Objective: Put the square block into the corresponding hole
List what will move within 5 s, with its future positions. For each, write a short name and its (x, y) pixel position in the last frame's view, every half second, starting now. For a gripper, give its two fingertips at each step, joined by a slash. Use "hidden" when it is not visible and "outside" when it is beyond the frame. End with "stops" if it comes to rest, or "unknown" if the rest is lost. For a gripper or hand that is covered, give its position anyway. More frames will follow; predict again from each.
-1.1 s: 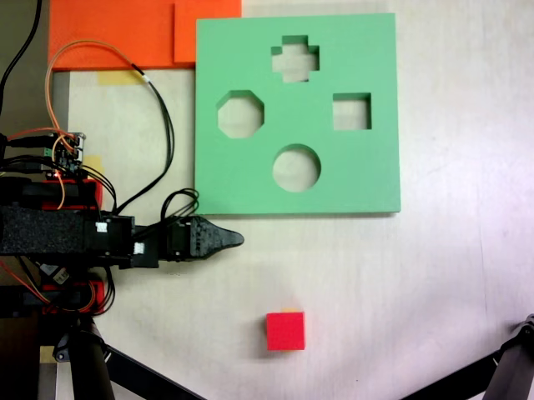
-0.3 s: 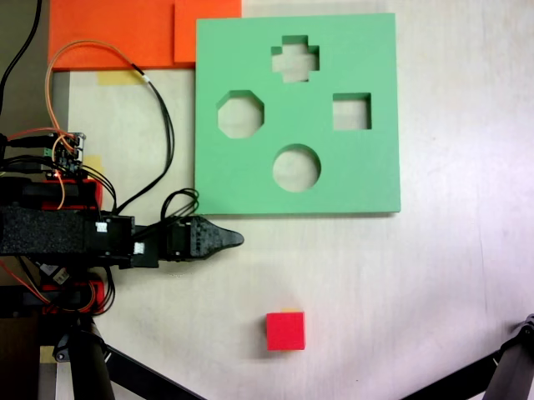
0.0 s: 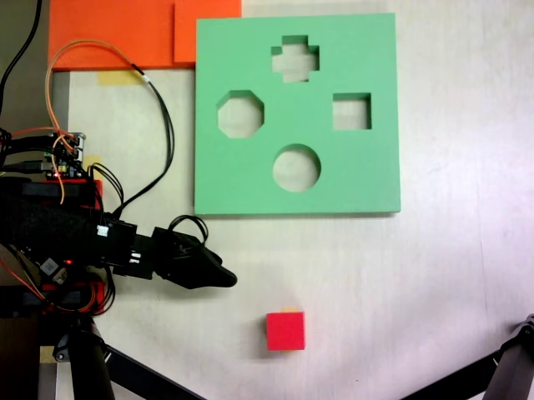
red square block: (285, 332) (285, 332) (285, 332) (285, 332) hidden (285, 329) (284, 323) (282, 304) (326, 192) (336, 137) (332, 120)
black robot gripper: (222, 262)/(236, 280) (233, 269)/(230, 316) (236, 279)/(231, 321) (263, 301)/(260, 373) (288, 308)/(285, 377) (286, 311)/(285, 359) (285, 305)/(284, 345) (284, 289)/(282, 327) (321, 176)/(318, 215) (330, 122)/(327, 161) (328, 104)/(325, 143)

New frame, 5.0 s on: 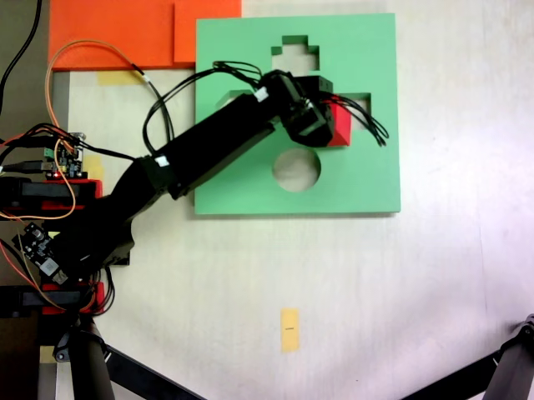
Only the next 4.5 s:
red square block: (330, 121) (350, 108) (352, 105) stops
black robot gripper: (327, 105)/(324, 144) (342, 95)/(340, 132) (344, 92)/(341, 128) (346, 92)/(343, 133) (348, 91)/(341, 151) (325, 89)/(329, 162) (284, 145)/(311, 205) (268, 235)/(289, 274) (251, 245)/(263, 265) (237, 253)/(242, 257)

